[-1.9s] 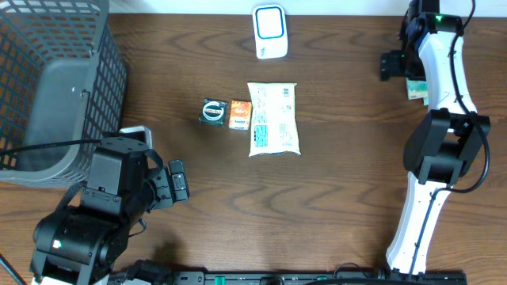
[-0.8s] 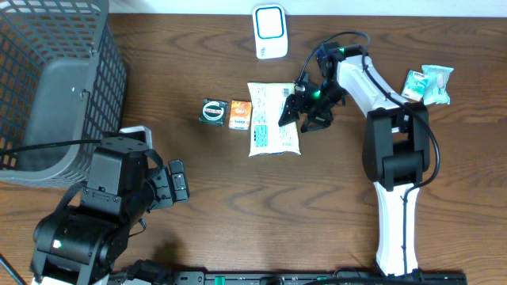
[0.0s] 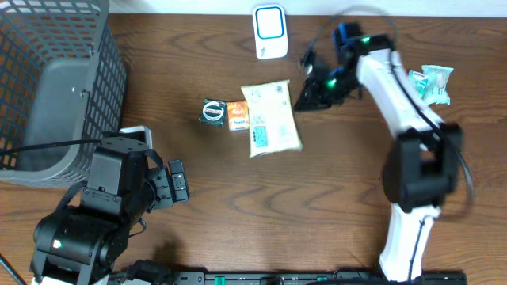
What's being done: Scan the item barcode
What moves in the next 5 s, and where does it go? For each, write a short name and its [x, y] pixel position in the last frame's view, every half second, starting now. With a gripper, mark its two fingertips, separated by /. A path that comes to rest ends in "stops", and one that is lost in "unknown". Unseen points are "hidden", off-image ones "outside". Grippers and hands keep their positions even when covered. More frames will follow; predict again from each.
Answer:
snack bag: [271, 118] [271, 119] [274, 121] [279, 123] [283, 124] [283, 124] [283, 124] [283, 124] [279, 127] [272, 129] [270, 128]
small orange pack: [238, 116] [238, 116] [236, 119] [233, 125] [231, 130] stops
robot's right gripper: [295, 108]/[295, 108] [290, 97]/[310, 93] [253, 127]/[254, 127] [277, 157]/[277, 157] [315, 136]/[326, 139] [274, 146]/[293, 150] [273, 108]/[297, 115] [292, 96]/[319, 93] [280, 125]/[298, 121] [268, 132]/[292, 129] [272, 132]/[272, 132]

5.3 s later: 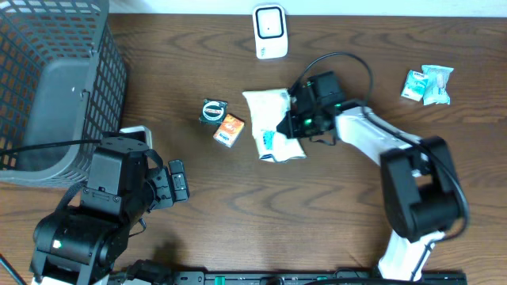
snack bag: [273, 125] [273, 88] [265, 74] [281, 67] [303, 60] [319, 59] [310, 87] [302, 114] [302, 114] [299, 112] [295, 58]
robot's right gripper: [279, 128]/[279, 128] [285, 89]/[285, 89] [281, 84]/[282, 84] [284, 83]/[284, 82] [287, 73]/[287, 73] [342, 83]/[342, 83] [319, 113]/[328, 101] [278, 118]/[304, 98] [296, 111]/[325, 103] [300, 118]/[300, 117] [291, 32]/[291, 32]

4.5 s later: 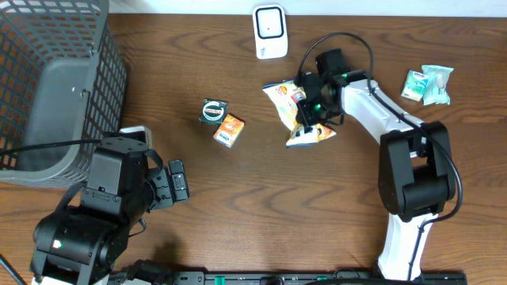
snack bag: [299, 112] [295, 58] [302, 35] [327, 54] [370, 67] [413, 80] [430, 85] stops
small orange pack: [229, 131] [229, 131] [229, 131] [229, 131] [229, 131] [229, 131] [230, 132] [231, 135] [232, 137] [267, 111] [291, 93]
robot's right gripper: [300, 118]/[300, 117] [291, 32]/[291, 32] [284, 46]/[284, 46] [354, 49]/[354, 49] [405, 66]/[435, 71] [307, 70]/[328, 72] [237, 116]/[253, 118] [228, 127]/[242, 132] [231, 139]/[231, 139] [268, 115]/[268, 115] [303, 88]/[303, 88]

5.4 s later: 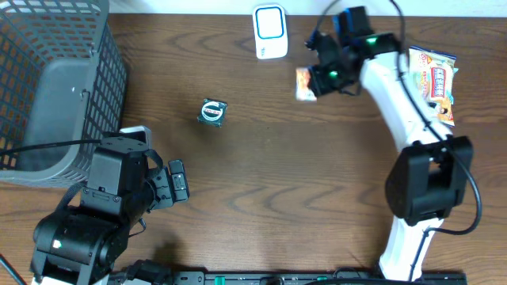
small orange pack: [307, 84] hidden hidden hidden hidden hidden hidden [378, 79] stops
robot's right gripper: [310, 83]/[310, 83] [280, 1]/[280, 1] [281, 15]/[281, 15] [283, 24]/[283, 24] [287, 17]/[287, 17] [288, 21]/[288, 21] [379, 55]/[379, 55] [366, 69]/[403, 60] [260, 56]/[286, 48] [197, 107]/[227, 101] [207, 120]/[229, 116]

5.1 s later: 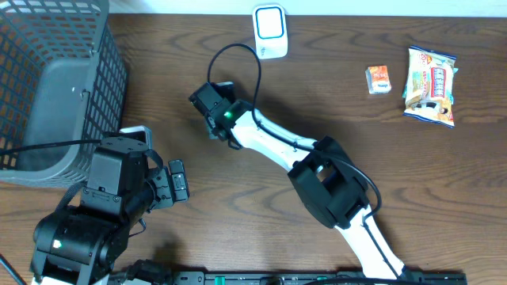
dark green square box with white ring: hidden hidden [221, 108] hidden hidden [237, 108] [237, 108] hidden [255, 122] [264, 124] [264, 124]
robot's right gripper: [215, 123]/[238, 120] [222, 104]/[247, 99] [207, 95]/[235, 92] [216, 115]/[239, 112] [260, 130]/[277, 124] [228, 79]/[261, 80] [214, 87]/[247, 102] [231, 107]/[254, 119] [278, 135]/[289, 138] [275, 120]/[301, 126] [261, 109]/[290, 116]

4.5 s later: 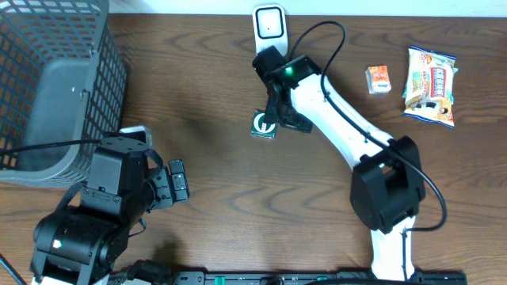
dark green square box with white ring: [264, 124] [264, 124] [264, 124] [264, 124] [270, 133] [282, 149] [302, 170] [307, 174] hidden [306, 173] [304, 171]
robot's right gripper: [276, 120]/[301, 127] [262, 108]/[293, 116] [254, 123]/[277, 126] [241, 117]/[255, 116] [254, 99]/[254, 99] [265, 133]/[265, 133] [296, 172]/[296, 172] [310, 153]/[310, 153] [304, 183]/[304, 183] [295, 205]/[295, 205] [316, 177]/[316, 177]

